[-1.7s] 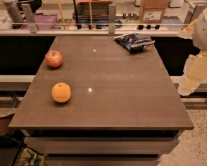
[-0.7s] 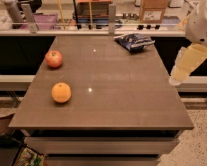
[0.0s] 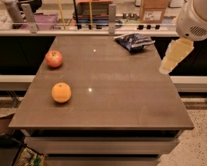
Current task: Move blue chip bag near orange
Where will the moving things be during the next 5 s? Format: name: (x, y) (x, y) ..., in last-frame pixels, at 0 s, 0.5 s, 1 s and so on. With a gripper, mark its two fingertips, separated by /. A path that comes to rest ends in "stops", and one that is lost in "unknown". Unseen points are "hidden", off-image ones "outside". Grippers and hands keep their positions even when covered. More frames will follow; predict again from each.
robot gripper: (163, 72)/(172, 21) (161, 64)/(175, 19) (159, 55)/(177, 16) (155, 50)/(175, 15) (144, 54)/(161, 22) (142, 54)/(157, 24) (139, 55)/(153, 26) (137, 55)/(150, 28) (135, 54)/(147, 29) (132, 54)/(144, 30) (132, 53)/(142, 32)

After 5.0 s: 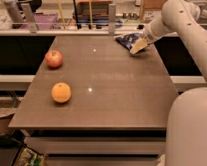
blue chip bag: (134, 41) (133, 40) (132, 39) (132, 39) (131, 39) (130, 40) (132, 39) (133, 36) (131, 37) (127, 38) (124, 41)
robot gripper: (132, 53)/(142, 32) (132, 49)/(139, 35) (133, 46)/(137, 38) (134, 44)/(136, 40) (133, 44)/(135, 40) (133, 42)/(135, 38) (137, 39)/(138, 35) (138, 36)/(140, 32) (137, 36)/(139, 32) (135, 37)/(136, 32) (133, 39)/(134, 34)

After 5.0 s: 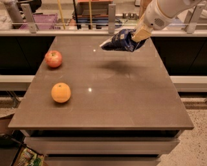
blue chip bag: (124, 41) (123, 53) (122, 65) (121, 74) (119, 80) (115, 83) (109, 86) (102, 87) (98, 87) (95, 88) (95, 89)
robot gripper: (133, 39)/(134, 34) (134, 52)/(134, 45) (136, 64)/(135, 56) (138, 75)/(135, 65) (137, 80)/(132, 71) (134, 83)/(128, 74) (128, 85)/(121, 76) (121, 85)/(114, 76) (116, 85)/(110, 76) (114, 87)/(107, 74) (115, 93)/(105, 69)

